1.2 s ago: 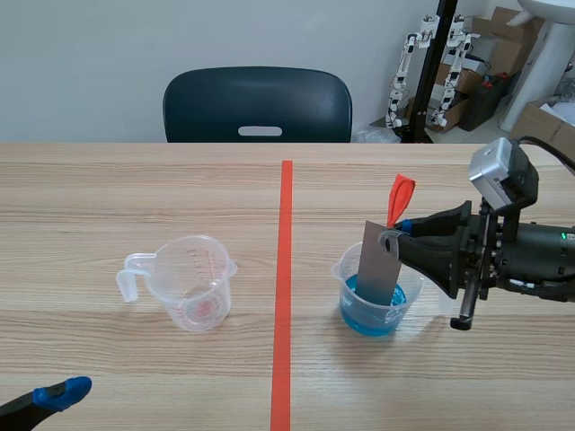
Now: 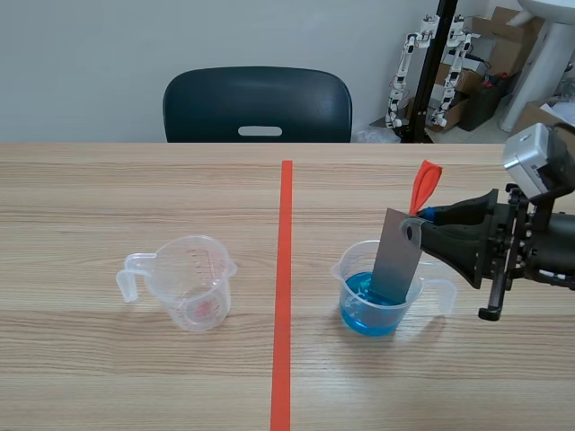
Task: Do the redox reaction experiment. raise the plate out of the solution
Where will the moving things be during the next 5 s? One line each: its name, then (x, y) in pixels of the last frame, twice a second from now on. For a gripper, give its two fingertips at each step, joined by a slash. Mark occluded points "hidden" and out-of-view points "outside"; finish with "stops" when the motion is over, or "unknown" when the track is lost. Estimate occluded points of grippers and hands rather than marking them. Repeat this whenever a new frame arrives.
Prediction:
gray metal plate with red loop: (395, 259) (403, 226) (410, 193) (419, 159) (428, 124) (432, 101) (435, 96) (439, 92) stops
robot's left gripper: outside outside outside (75, 130)/(75, 130) (149, 119)/(149, 119) (240, 152)/(240, 152) (282, 162)/(282, 162) (322, 188)/(322, 188) (341, 189)/(341, 189) stops
robot's right gripper: (412, 225)/(412, 225) (416, 198)/(417, 197) (429, 148)/(429, 147) (440, 98)/(440, 98) (450, 56)/(451, 55) (458, 16)/(458, 16) (463, 17)/(463, 16) (468, 5)/(468, 5) stops

